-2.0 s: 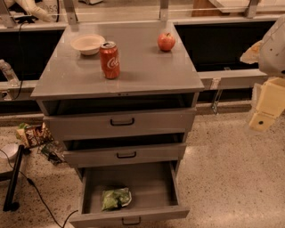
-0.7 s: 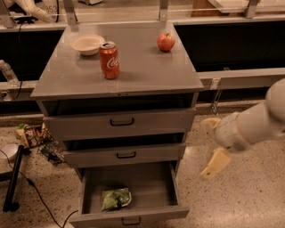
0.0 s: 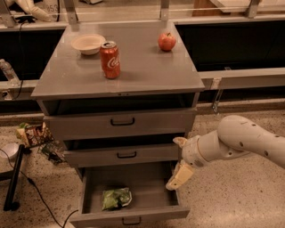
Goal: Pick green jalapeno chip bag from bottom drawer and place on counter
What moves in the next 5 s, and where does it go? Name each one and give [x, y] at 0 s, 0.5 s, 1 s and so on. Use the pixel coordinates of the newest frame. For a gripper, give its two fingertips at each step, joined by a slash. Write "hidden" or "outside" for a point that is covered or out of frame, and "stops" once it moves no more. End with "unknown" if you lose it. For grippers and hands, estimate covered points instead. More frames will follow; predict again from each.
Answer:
robot gripper with yellow fingers: [174, 140]/[167, 187] [172, 140]/[164, 187] [162, 147]/[151, 188] [149, 164]/[140, 201] [140, 175]/[130, 209] [137, 176]/[128, 210] [132, 176]/[123, 208] [126, 175]/[116, 208] [123, 176]/[113, 208] [120, 181]/[111, 208] [117, 190]/[112, 202]

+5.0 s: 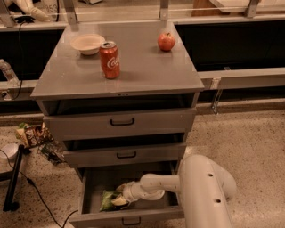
green jalapeno chip bag: [114, 201] [114, 201] [118, 202] [125, 200] [130, 188] [132, 181] [132, 179] [136, 161] [140, 126] [142, 102] [148, 87]
robot gripper with yellow fingers: [117, 190]/[112, 202] [119, 194]/[116, 200] [124, 199]/[123, 205] [131, 194]/[130, 201] [138, 181]/[137, 190] [140, 173]/[139, 182] [141, 171]/[140, 179] [147, 151]/[146, 161] [154, 113]/[153, 126] [158, 88]/[157, 101] [163, 73]/[161, 87]

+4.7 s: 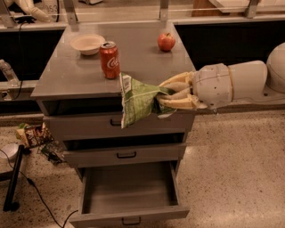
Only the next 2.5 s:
green jalapeno chip bag: [143, 100] [151, 80] [154, 68] [155, 63] [157, 65] [159, 67]
robot gripper with yellow fingers: [159, 86]/[157, 100] [165, 67]/[164, 80] [167, 56]/[165, 69] [168, 49]/[165, 66] [171, 42]/[167, 75] [175, 34]/[169, 83]

